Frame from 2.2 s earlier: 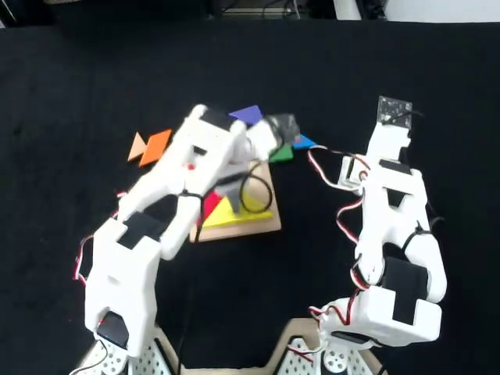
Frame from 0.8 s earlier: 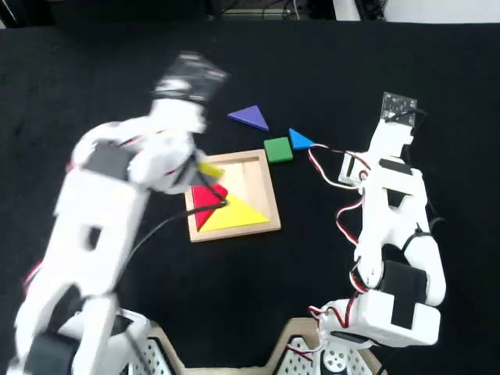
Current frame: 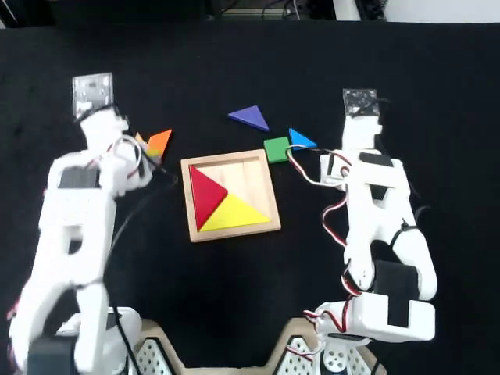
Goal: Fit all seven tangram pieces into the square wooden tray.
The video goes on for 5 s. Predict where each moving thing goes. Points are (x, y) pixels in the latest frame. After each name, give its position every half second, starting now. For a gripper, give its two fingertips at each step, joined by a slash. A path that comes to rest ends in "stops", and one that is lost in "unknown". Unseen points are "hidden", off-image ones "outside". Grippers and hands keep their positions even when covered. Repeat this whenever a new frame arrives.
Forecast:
orange parallelogram: (155, 148) (155, 148) (155, 148) (157, 148) (165, 149) (175, 151) (174, 153) (172, 155) (173, 155) (176, 155) (177, 146)
left gripper: (144, 162)/(161, 156) (140, 147)/(159, 142) (144, 143)/(165, 141) (150, 144)/(173, 143) (160, 147)/(181, 145) (167, 148)/(188, 145) (171, 152)/(197, 153) (168, 152)/(195, 162) (167, 152)/(193, 165) (170, 153)/(192, 164) (173, 142)/(190, 150)

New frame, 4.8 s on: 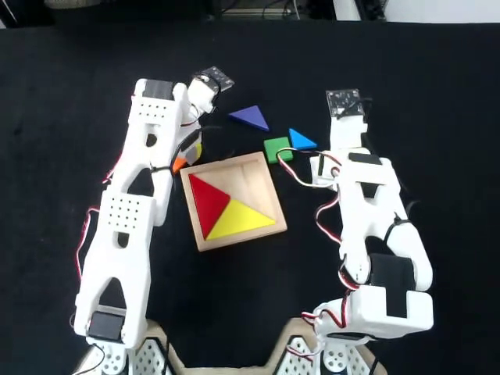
large yellow triangle: (237, 220) (237, 220) (237, 220) (237, 220) (237, 220) (237, 220) (237, 220) (237, 220) (229, 219) stops
orange parallelogram: (179, 155) (175, 133) (242, 151) (247, 187) (256, 196) (261, 200) (260, 199) (261, 200) (254, 204) stops
left gripper: (173, 153)/(191, 163) (171, 127)/(188, 131) (241, 142)/(261, 141) (242, 180)/(260, 173) (250, 189)/(269, 182) (245, 189)/(263, 181) (204, 181)/(220, 174) (140, 186)/(154, 181) (126, 188)/(141, 183) (123, 171)/(143, 165) (131, 154)/(155, 148)
right gripper: (339, 176)/(352, 174) (339, 176)/(352, 174) (359, 177)/(371, 178) (370, 180)/(382, 182) (370, 180)/(382, 182) (368, 179)/(380, 181) (347, 183)/(360, 183) (304, 196)/(315, 191) (281, 207)/(292, 199) (293, 196)/(304, 190) (298, 192)/(309, 185)

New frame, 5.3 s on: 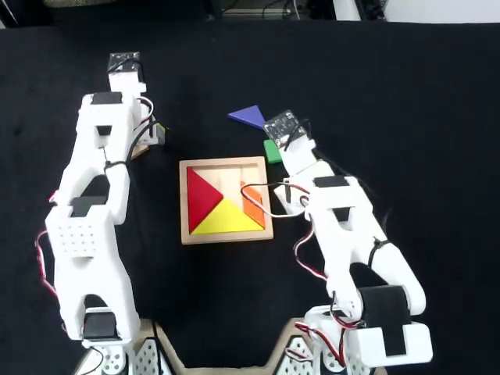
small tan triangle: (137, 148) (132, 148) (127, 147) (123, 147) (123, 148) (123, 149) (123, 149) (125, 151) stops
left gripper: (137, 144)/(163, 139) (122, 138)/(146, 134) (106, 132)/(129, 128) (101, 133)/(124, 132) (113, 146)/(137, 151) (114, 146)/(138, 150) (115, 146)/(139, 149) (118, 147)/(139, 151) (120, 151)/(141, 156) (120, 155)/(145, 161) (121, 153)/(145, 156)

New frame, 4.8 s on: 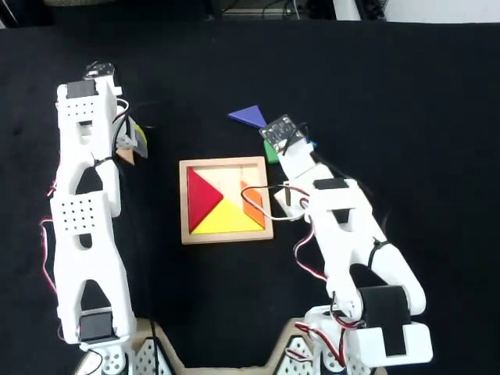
small tan triangle: (126, 154) (127, 154) (126, 154) (125, 154) (133, 147) (198, 179) (236, 198) stops
left gripper: (121, 154)/(146, 158) (122, 152)/(142, 154) (121, 151)/(139, 153) (119, 151)/(137, 153) (127, 144)/(145, 145) (194, 174)/(212, 175) (230, 192)/(249, 192) (230, 192)/(252, 192) (232, 189)/(257, 188) (238, 180)/(266, 176) (220, 183)/(247, 177)
right gripper: (298, 195)/(309, 188) (298, 195)/(309, 188) (298, 195)/(309, 188) (298, 195)/(309, 188) (308, 195)/(319, 188) (338, 200)/(351, 198) stops

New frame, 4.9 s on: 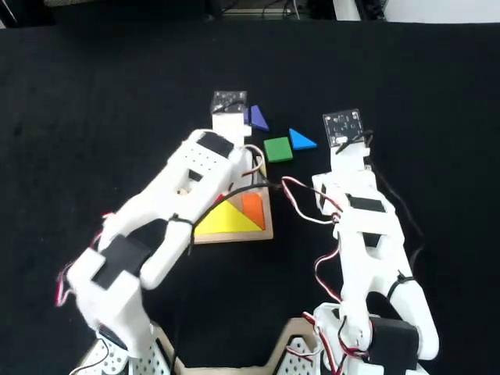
green square: (278, 150) (278, 150) hidden hidden (281, 153) (268, 158) (243, 171) (232, 185) (230, 186) (234, 181) (237, 177)
left gripper: (234, 188)/(261, 185) (165, 159)/(190, 145) (140, 174)/(160, 159) (125, 181)/(143, 167) stops
right gripper: (341, 200)/(354, 198) (341, 200)/(354, 198) (299, 176)/(320, 169) (272, 158)/(299, 149) (268, 154)/(295, 145) (256, 159)/(279, 149) (232, 173)/(254, 160) (221, 189)/(243, 175) (217, 191)/(241, 177) (222, 185)/(248, 171) (234, 173)/(259, 160)

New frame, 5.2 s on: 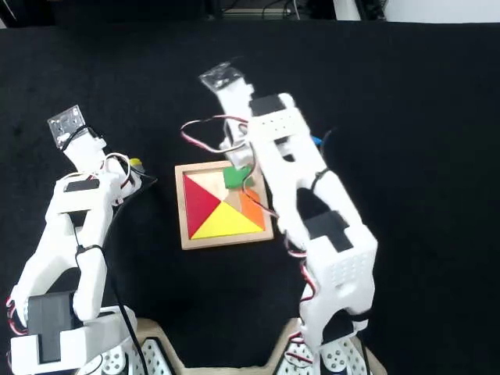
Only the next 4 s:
green square: (237, 176) (238, 177) (231, 178) (223, 186) stops
small blue triangle: (307, 140) (307, 140) (307, 140) hidden (307, 140) (307, 140) hidden hidden (246, 127)
right gripper: (238, 168)/(263, 155) (240, 172)/(263, 160) (230, 177)/(253, 163) (261, 158)/(285, 146) (307, 138)/(332, 130) (312, 152)/(327, 136) (311, 153)/(322, 138) (302, 145)/(310, 131) (257, 138)/(262, 122)

